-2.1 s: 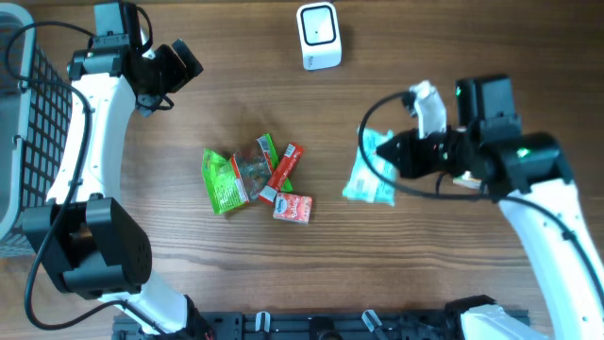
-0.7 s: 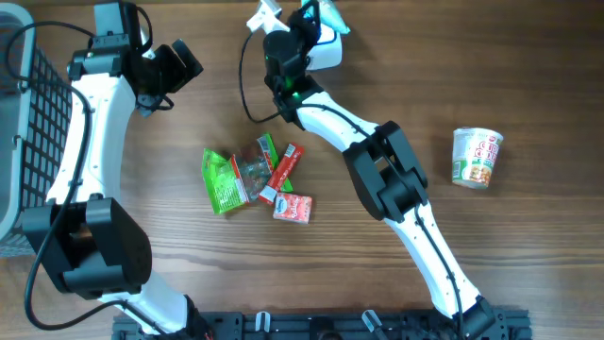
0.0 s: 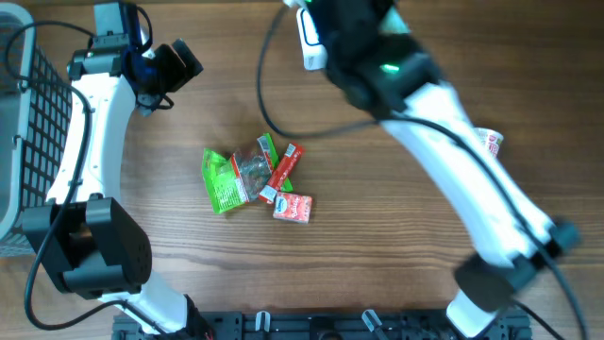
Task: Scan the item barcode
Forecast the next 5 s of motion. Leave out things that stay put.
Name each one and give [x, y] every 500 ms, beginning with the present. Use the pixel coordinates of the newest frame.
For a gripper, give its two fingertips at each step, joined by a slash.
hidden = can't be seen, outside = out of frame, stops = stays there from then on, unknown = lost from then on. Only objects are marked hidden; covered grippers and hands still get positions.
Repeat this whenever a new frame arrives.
light blue wipes packet: [382, 14] [414, 164] [421, 185] [443, 185] [457, 184] stops
instant noodle cup: [476, 158] [476, 158] [476, 158] [485, 158] [491, 159] stops
small pink tissue pack: [293, 208] [293, 208] [293, 208] [293, 208] [293, 208] [293, 208] [314, 194] [348, 172] [362, 167] hidden hidden
red stick sachet: [281, 174] [281, 174] [281, 174] [281, 174] [281, 174] [281, 174] [286, 176] [294, 179] stops
robot's right gripper: outside [400, 155]/[402, 155] [382, 160]/[412, 152] [416, 191]/[425, 190] [300, 208]/[312, 196] [290, 195]/[305, 177] [299, 211]/[307, 202] [359, 162]/[360, 162] [373, 175]/[375, 174] [350, 178]/[359, 175] [367, 149]/[411, 145]

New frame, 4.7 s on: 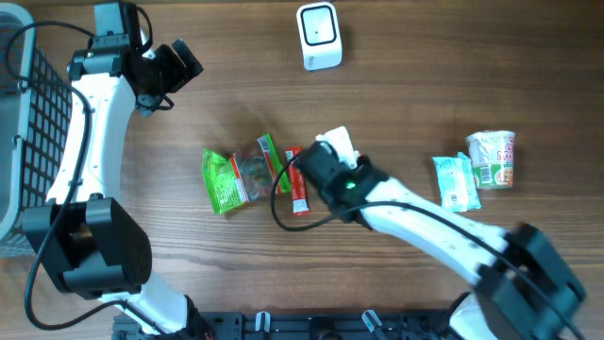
small pink tissue pack: hidden hidden hidden [355, 171] [341, 173] [330, 174] [330, 174] [333, 174] [404, 84] [399, 109] [394, 135]
robot's right gripper: [340, 174]/[361, 166] [391, 159]/[391, 159] [381, 172]/[387, 174] [374, 174]/[375, 175] [338, 182]/[341, 182] [334, 171]/[348, 172] [336, 174]/[344, 176] [341, 174]/[342, 174] [416, 87]/[416, 87] [338, 20]/[338, 20] [364, 27]/[365, 27]

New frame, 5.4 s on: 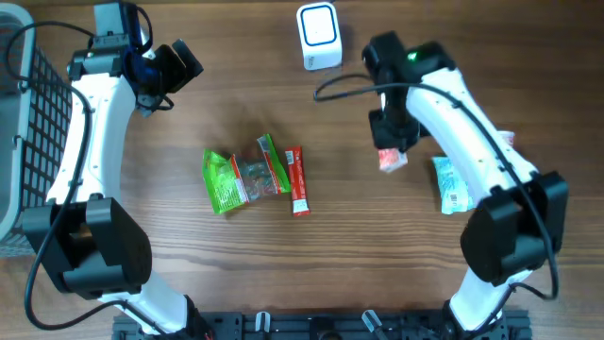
small pink tissue pack: [391, 155] hidden hidden [423, 176] [423, 176] [423, 176] [423, 176] [423, 176] hidden [423, 176] hidden
red stick sachet: [297, 180] [297, 180] [297, 181] [297, 182] [320, 179] [330, 175] [330, 176] [335, 156] [349, 94] [352, 31] [337, 20]
robot's right gripper: [398, 143]/[398, 143] [405, 144]/[436, 142] [271, 185]/[288, 180] [300, 196]/[314, 191] [350, 179]/[365, 174] [355, 181]/[364, 176] [344, 187]/[356, 179] [353, 190]/[353, 189] [375, 141]/[376, 141] [358, 48]/[359, 48] [347, 30]/[347, 29]

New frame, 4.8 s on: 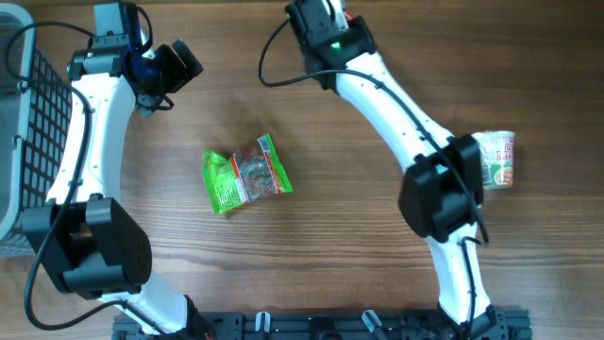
red stick sachet: [340, 13] [332, 29] [342, 24] [394, 161] stops
green snack bag: [245, 176] [245, 176] [245, 176] [245, 176] [245, 176] [249, 179] [263, 175] [279, 174] [297, 178] [329, 168] [327, 168]
robot's right gripper: [359, 34]/[359, 34] [346, 43]/[347, 43] [363, 45]/[364, 45] [397, 177]/[428, 171] [246, 146]/[289, 133] [254, 193]/[291, 173] [276, 178]/[277, 177] [307, 179]/[324, 171] [262, 204]/[282, 195] [359, 175]/[379, 168] [313, 162]/[355, 154]

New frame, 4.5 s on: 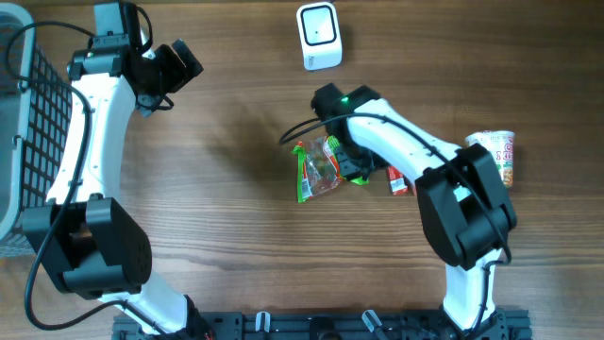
green snack bag: [329, 168] [327, 168] [324, 168] [327, 170] [323, 170] [320, 161] [332, 111] [330, 38] [329, 8] [330, 5] [347, 68]
robot's right gripper: [359, 175]/[379, 168] [313, 162]/[355, 154] [330, 170]/[333, 170] [310, 152]/[350, 147] [308, 158]/[349, 154] [319, 158]/[320, 158] [343, 101]/[346, 100] [339, 23]/[342, 22] outside outside [350, 20]/[352, 18]

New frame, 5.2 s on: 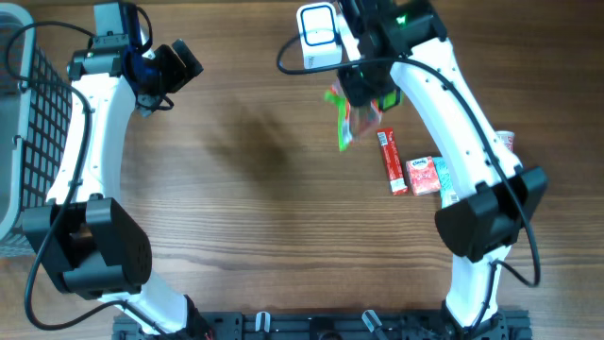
red stick sachet: [393, 161] [392, 154] [392, 147] stops
robot's right gripper: [360, 95]/[362, 94] [377, 162]/[401, 158] [348, 96]/[388, 91] [342, 67]/[383, 63] [342, 67]/[383, 63] outside [538, 62]/outside [549, 219]/outside [518, 180]/[574, 170] [441, 170]/[500, 160] [412, 181]/[463, 170]

